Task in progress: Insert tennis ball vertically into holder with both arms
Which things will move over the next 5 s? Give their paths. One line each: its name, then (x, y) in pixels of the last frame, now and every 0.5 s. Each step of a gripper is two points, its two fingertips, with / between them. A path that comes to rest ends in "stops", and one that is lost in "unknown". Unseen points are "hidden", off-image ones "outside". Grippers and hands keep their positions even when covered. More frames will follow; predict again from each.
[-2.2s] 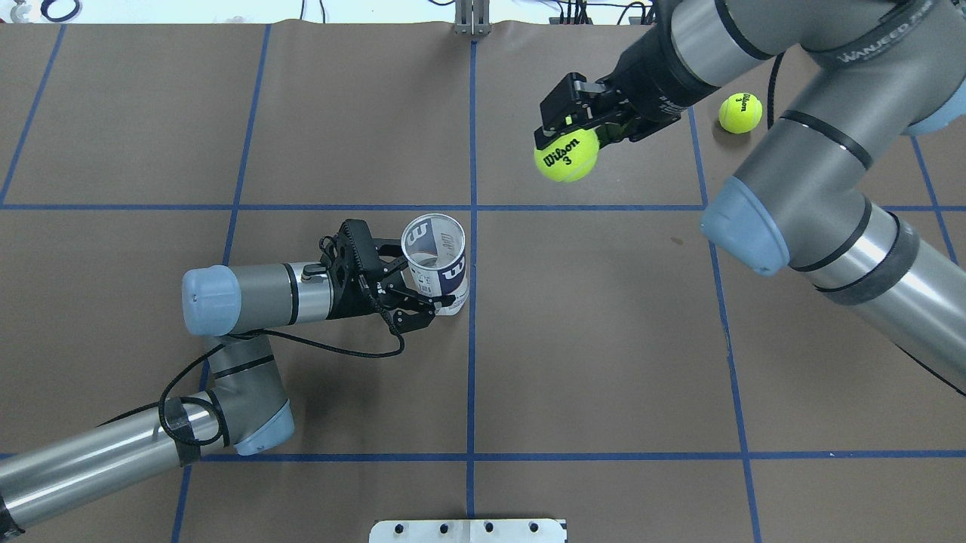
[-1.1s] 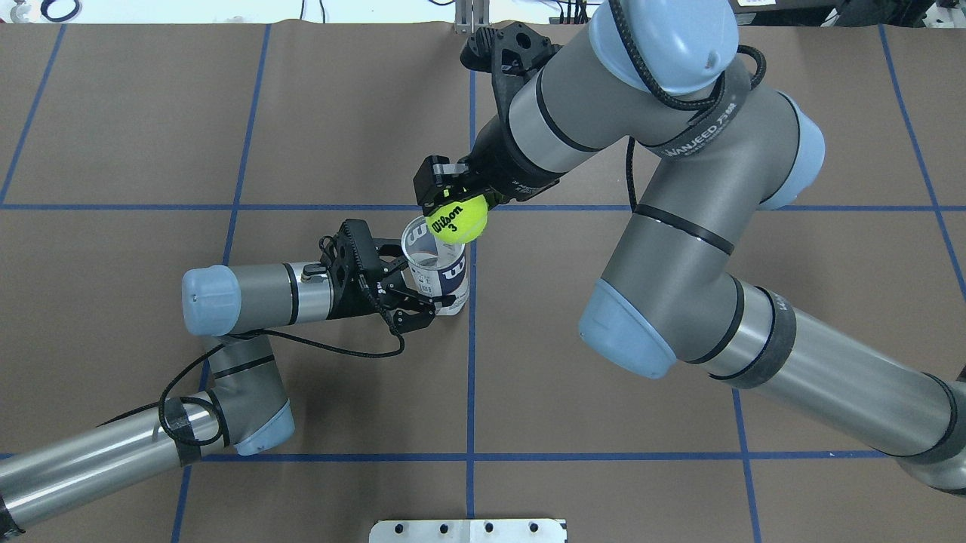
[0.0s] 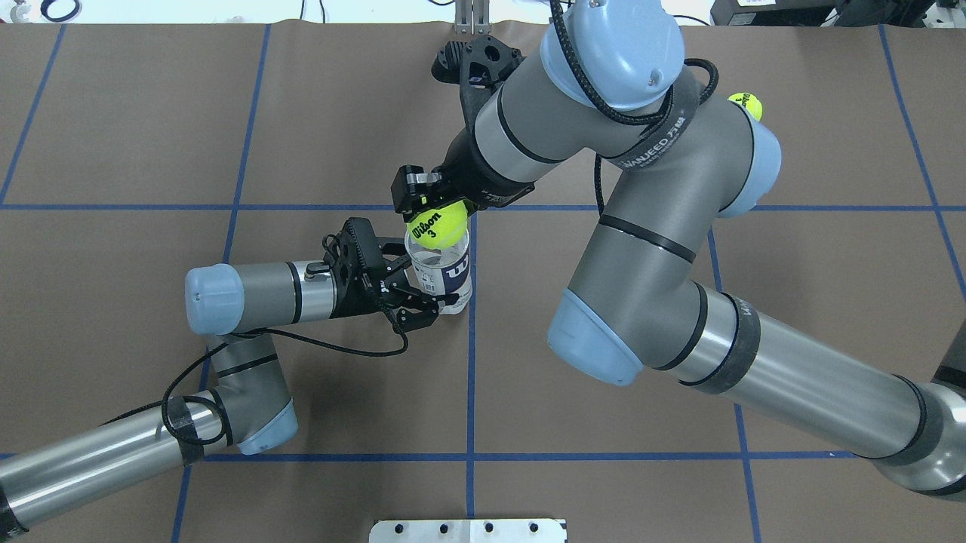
yellow Wilson tennis ball: (436, 222) (437, 229) (441, 270) (444, 287) stops
robot's right gripper: (409, 216)/(458, 213) (408, 212)/(459, 210) (401, 205)/(466, 204) (398, 203)/(468, 204) (399, 203)/(469, 203) (416, 191)/(485, 193) (521, 120)/(585, 129) (648, 68)/(707, 69) (722, 70)/(775, 62) (723, 93)/(774, 83) (721, 108)/(771, 96)

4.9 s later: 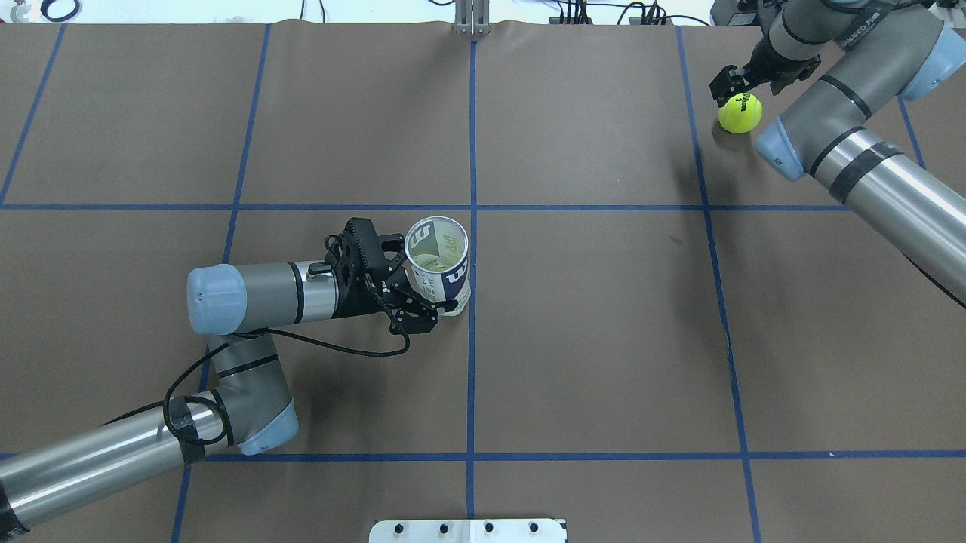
yellow tennis ball: (740, 113) (740, 113) (740, 113) (743, 113) (736, 81) (693, 38) (578, 72) (502, 122) (448, 163) (430, 193) (433, 211)
robot's right gripper: (721, 105)/(771, 93) (722, 113)/(771, 101) (721, 120)/(769, 107) (723, 121)/(766, 110) (719, 92)/(754, 83) (676, 43)/(714, 41) (558, 72)/(603, 77) (467, 125)/(515, 130) (423, 165)/(473, 166) (403, 194)/(454, 194) (409, 214)/(461, 213)

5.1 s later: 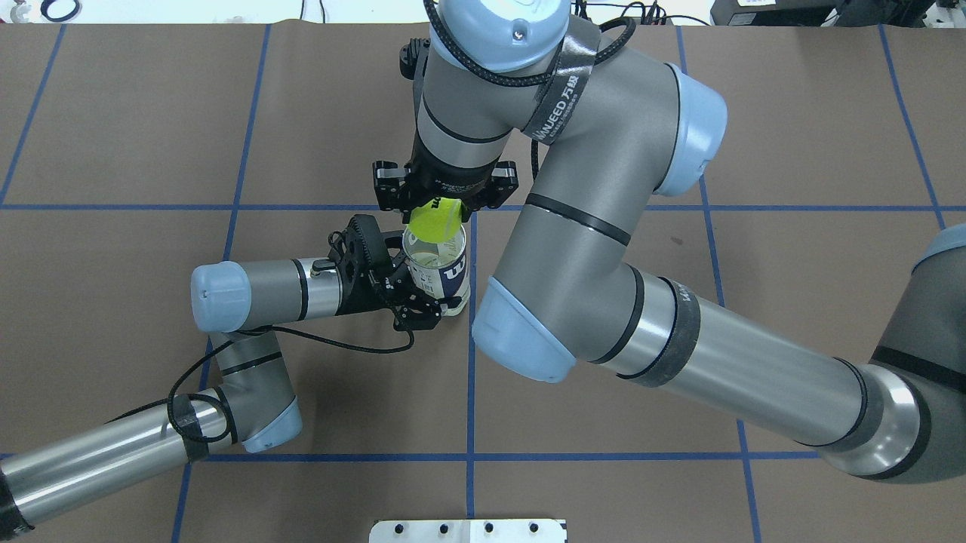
yellow tennis ball: (435, 216) (433, 224) (439, 260) (439, 266) (437, 262) (438, 264) stops
robot's left gripper: (438, 251)/(459, 300) (438, 251)/(459, 299) (438, 251)/(459, 299) (437, 248)/(458, 296) (432, 245)/(453, 293) (429, 248)/(450, 296) (432, 248)/(453, 296) (431, 248)/(452, 297) (419, 253)/(439, 303) (380, 266)/(398, 318) (325, 236)/(347, 287)
robot's right gripper: (409, 218)/(460, 216) (407, 225)/(461, 222) (396, 223)/(471, 220) (395, 222)/(471, 219) (400, 224)/(476, 220) (404, 224)/(479, 220) (410, 225)/(486, 221) (413, 224)/(488, 220) (415, 222)/(490, 218) (434, 217)/(509, 215) (489, 205)/(562, 205)

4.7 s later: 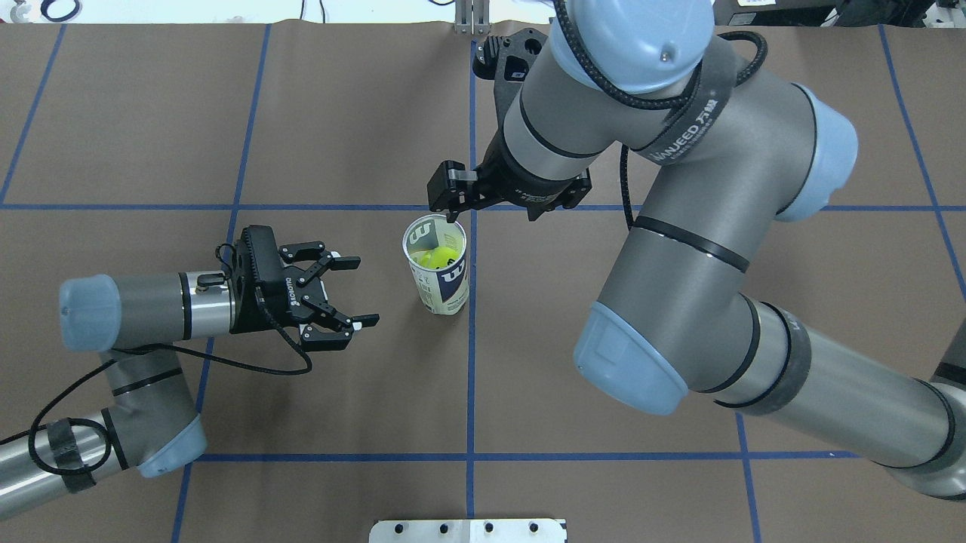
robot's left gripper: (360, 263)/(378, 316) (293, 205)/(320, 252) (198, 146)/(241, 181) (119, 118)/(173, 147) outside/(59, 128) outside outside outside outside stops
robot's right gripper: (454, 216)/(529, 214) (531, 189)/(602, 190) (664, 146)/(731, 147) (754, 113)/(819, 114) (828, 117)/(891, 111) (896, 141)/(956, 132) (936, 180)/outside outside outside outside outside

